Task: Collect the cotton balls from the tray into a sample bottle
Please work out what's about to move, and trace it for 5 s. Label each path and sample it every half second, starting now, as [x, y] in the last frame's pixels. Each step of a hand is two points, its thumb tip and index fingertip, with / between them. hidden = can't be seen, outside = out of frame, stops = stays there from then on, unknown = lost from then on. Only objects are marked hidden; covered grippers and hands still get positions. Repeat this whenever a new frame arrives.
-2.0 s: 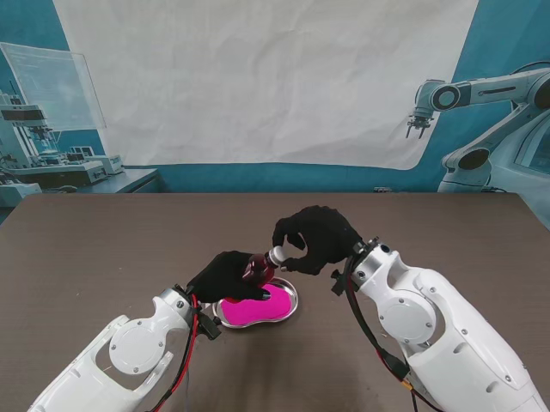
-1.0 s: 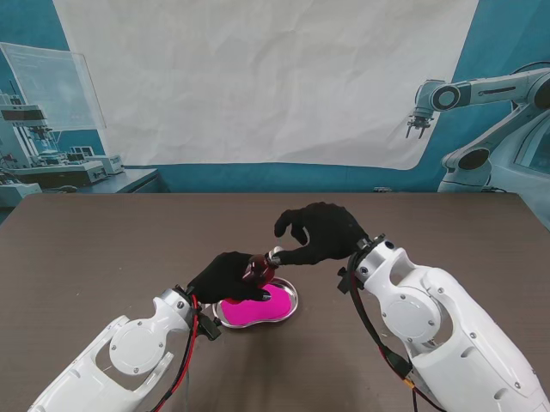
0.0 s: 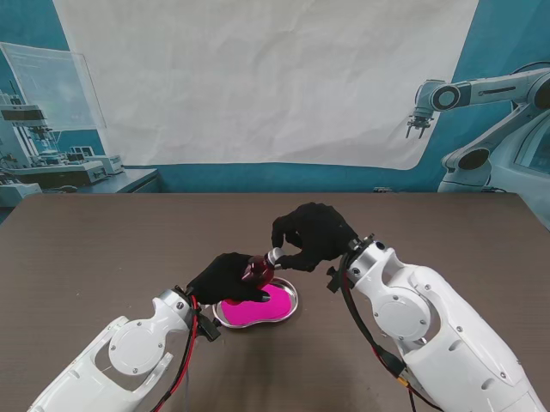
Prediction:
right black-gloved robot hand: [277, 265]/[277, 246] [269, 250]/[279, 243] [290, 270]/[273, 244] [281, 266]/[272, 247] [267, 255]/[280, 247] [281, 269]/[269, 243] [279, 267]/[276, 248] [265, 252]/[280, 247] [279, 268]/[270, 242] [273, 264]/[279, 249] [277, 267]/[276, 248]

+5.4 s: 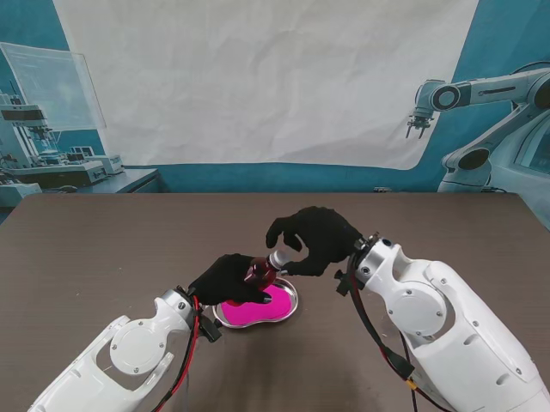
left black-gloved robot hand: [268, 300]/[263, 261] [266, 300]/[261, 261] [268, 300]/[262, 261] [270, 299]/[264, 260] [270, 299]/[264, 259] [268, 299]/[262, 259] [267, 299]/[261, 259] [268, 293]/[260, 256] [268, 292]/[262, 256] [267, 290]/[264, 254] [266, 287]/[264, 253]
right black-gloved robot hand: [283, 271]/[270, 245] [273, 264]/[276, 249] [269, 257]/[275, 245] [274, 275]/[265, 248] [271, 278]/[264, 255] [266, 278]/[263, 258] [265, 279]/[262, 260] [266, 276]/[263, 259] stops

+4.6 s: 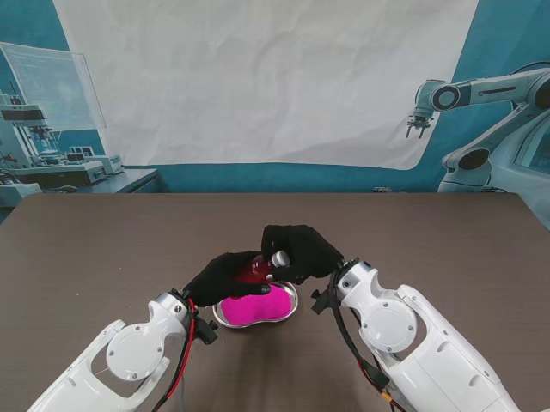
red sample bottle with white cap: [254, 275] [254, 273] [256, 275] [268, 281] [295, 276] [319, 272] [327, 279] [328, 281] stops
left black-gloved robot hand: [267, 289]/[264, 254] [266, 287]/[264, 253] [263, 283]/[263, 252] [255, 271]/[260, 250] [250, 271]/[254, 251] [246, 273]/[249, 255] [246, 273]/[248, 255] [246, 273]/[249, 256] [246, 274]/[249, 257] [246, 273]/[249, 257] [247, 268]/[250, 251]
right black-gloved robot hand: [269, 276]/[266, 259] [270, 277]/[267, 259] [272, 279]/[269, 261] [281, 280]/[278, 263] [305, 274]/[299, 258] [325, 269]/[317, 255] [329, 274]/[321, 263] [330, 277]/[321, 263] [331, 279]/[321, 263] [329, 281]/[318, 254] [319, 242]/[317, 217]

